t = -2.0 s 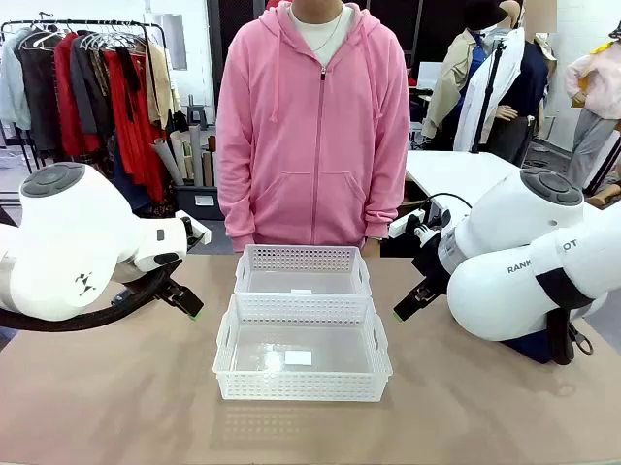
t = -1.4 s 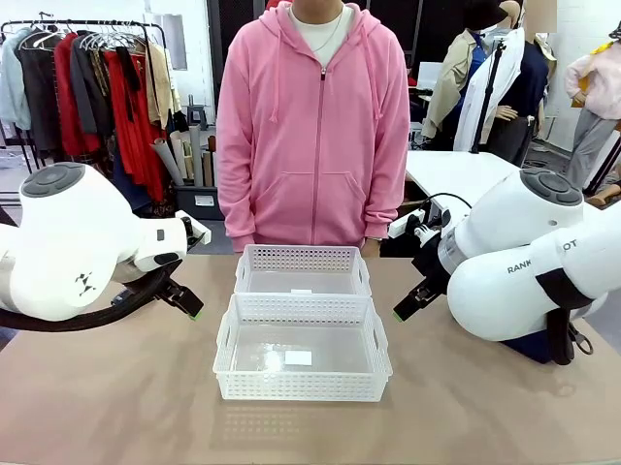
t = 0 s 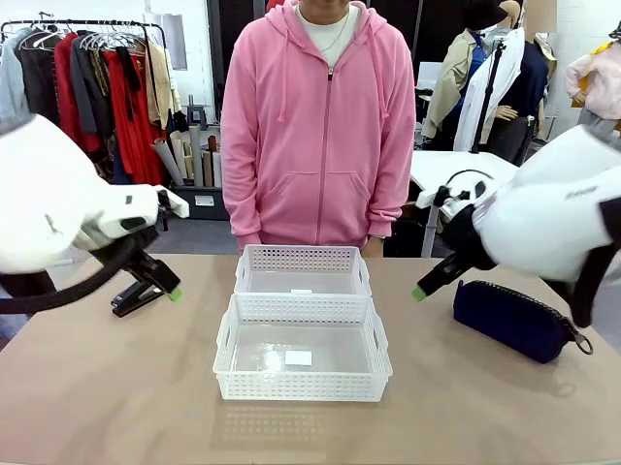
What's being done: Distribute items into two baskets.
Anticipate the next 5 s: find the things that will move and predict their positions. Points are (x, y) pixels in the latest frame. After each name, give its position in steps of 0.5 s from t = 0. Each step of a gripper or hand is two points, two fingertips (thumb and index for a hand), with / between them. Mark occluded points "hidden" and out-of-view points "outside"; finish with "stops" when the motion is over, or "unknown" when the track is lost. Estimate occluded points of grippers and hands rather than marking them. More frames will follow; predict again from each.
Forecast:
hand on the left: outside outside outside (253, 271)/(246, 282) (259, 270)/(252, 280) (258, 270)/(251, 281) (246, 274)/(239, 284) (241, 276)/(234, 287) (237, 278)/(230, 289) (242, 279)/(235, 290) (246, 278)/(240, 289)
hand on the right: (362, 264)/(368, 275) (365, 263)/(371, 274) (367, 263)/(374, 273) (365, 230)/(364, 241) (393, 182)/(391, 194) (425, 224)/(467, 238) (427, 241)/(473, 256) (420, 237)/(464, 252) (419, 239)/(463, 254) (422, 241)/(467, 257) (425, 243)/(468, 260)
robot's left gripper: (176, 296)/(146, 278) (109, 254)/(86, 245) (43, 233)/(23, 235) outside outside stops
robot's right gripper: (446, 276)/(419, 294) (497, 251)/(476, 262) (549, 241)/(535, 245) (598, 234)/(591, 233) (618, 229)/(612, 225) (617, 231)/(611, 227) (618, 232)/(611, 229) (618, 233)/(612, 229) (599, 232)/(592, 230) (566, 240)/(554, 249) (558, 243)/(545, 265)

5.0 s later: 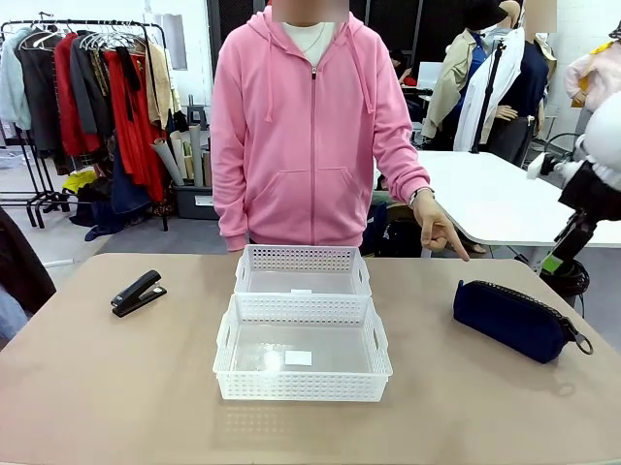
navy zippered pencil case: (511, 321) (511, 321) (511, 321) (511, 321) (511, 321) (511, 321) (511, 324) (511, 326) (512, 327) (514, 322) (526, 285)
hand on the right: (425, 243)/(468, 260) (426, 244)/(468, 261) (426, 245)/(468, 263) (425, 246)/(467, 264) (426, 247)/(467, 265) (417, 250)/(453, 267) (396, 253)/(421, 267) (375, 256)/(388, 268) (364, 260)/(372, 271) (361, 264)/(368, 274) (361, 264)/(368, 274)
robot's right gripper: (558, 243)/(545, 265) (549, 262)/(541, 286) (542, 266)/(535, 290) (526, 285)/(522, 308) (513, 298)/(511, 321) (512, 307)/(510, 329) (511, 315)/(509, 330) (511, 322)/(511, 326) (512, 324)/(512, 326) (512, 323)/(512, 325) (525, 282)/(525, 284)

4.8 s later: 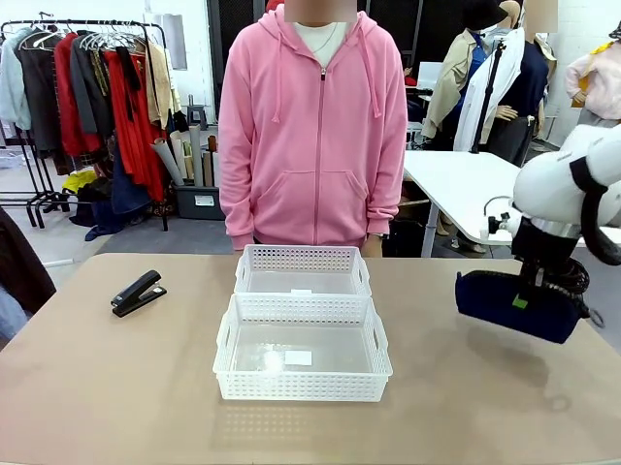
navy zippered pencil case: (520, 305) (534, 254) (524, 243) (514, 232) (514, 232) (514, 232) (514, 232) (514, 232) (514, 232) (503, 240) (491, 264)
hand on the left: outside outside outside outside (293, 204)/(292, 212) (315, 198)/(306, 204) (315, 218)/(303, 233) (313, 214)/(303, 227) (314, 214)/(304, 228) (316, 217)/(305, 231) (319, 223)/(309, 238)
robot's right gripper: (519, 301)/(519, 303) (533, 248)/(533, 250) (516, 229)/(517, 231) (514, 231)/(515, 233) (514, 231)/(515, 233) (514, 231)/(515, 233) (514, 231)/(515, 233) (514, 231)/(515, 233) (514, 231)/(515, 233) (506, 238)/(507, 240) (493, 264)/(494, 266)

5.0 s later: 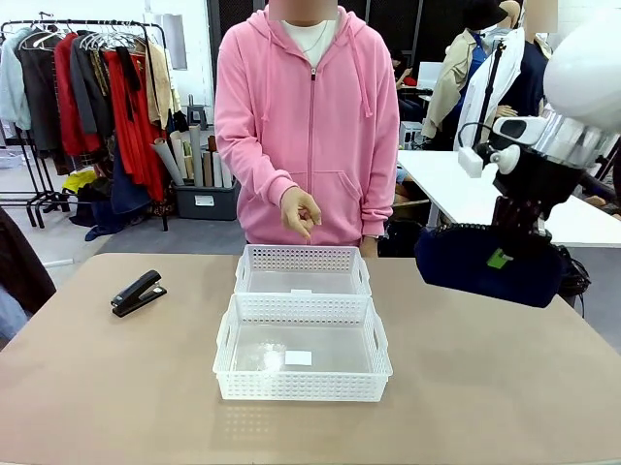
navy zippered pencil case: (491, 264) (478, 294) (449, 303) (424, 311) (429, 310) (529, 275) (528, 278) stops
hand on the left: (319, 223)/(309, 238) (319, 225)/(309, 239) (317, 227)/(306, 241) (335, 196)/(321, 193) (371, 132)/(353, 96) (361, 136)/(345, 102) (363, 140)/(350, 108) (366, 144)/(354, 114) (359, 116)/(353, 91) (329, 183)/(313, 193) (316, 211)/(297, 237)
robot's right gripper: (493, 264)/(494, 266) (481, 293)/(482, 296) (456, 304)/(457, 307) (425, 311)/(425, 313) (413, 315)/(413, 317) (531, 276)/(533, 278) (526, 282)/(527, 284) stops

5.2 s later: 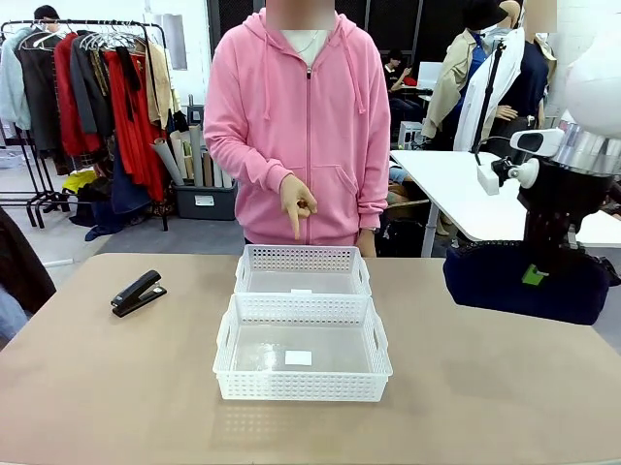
navy zippered pencil case: (528, 281) (487, 249) (427, 241) (379, 239) (349, 239) (326, 239) (306, 239) (304, 252) (306, 269) (308, 277) (306, 276)
hand on the left: (315, 211)/(297, 238) (314, 213)/(296, 240) (316, 214)/(297, 242) (318, 212)/(297, 240) (317, 211)/(296, 237) (314, 210)/(293, 236) (310, 210)/(291, 235) (286, 234)/(272, 253) (250, 270)/(242, 282) outside outside
robot's right gripper: (528, 281)/(529, 283) (489, 251)/(490, 253) (426, 240)/(427, 241) (385, 240)/(386, 242) (349, 238)/(349, 239) (325, 237)/(325, 238) (313, 239)/(314, 240) (309, 249)/(309, 251) (312, 268)/(312, 270) (315, 278)/(315, 279) (313, 277)/(314, 279)

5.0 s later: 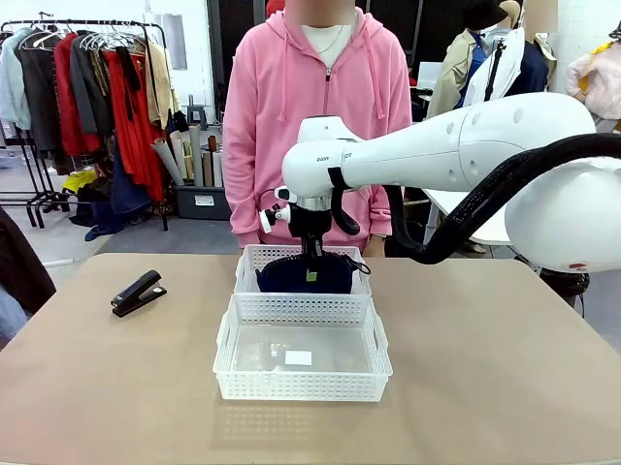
robot's right gripper: (313, 277)/(314, 279) (310, 273)/(312, 282) (312, 247)/(318, 264) (316, 240)/(323, 258) (317, 242)/(324, 260) (317, 242)/(324, 260) (318, 242)/(324, 260) (358, 229)/(359, 246) (435, 229)/(435, 235) (503, 225)/(510, 220) (534, 258)/(549, 256)

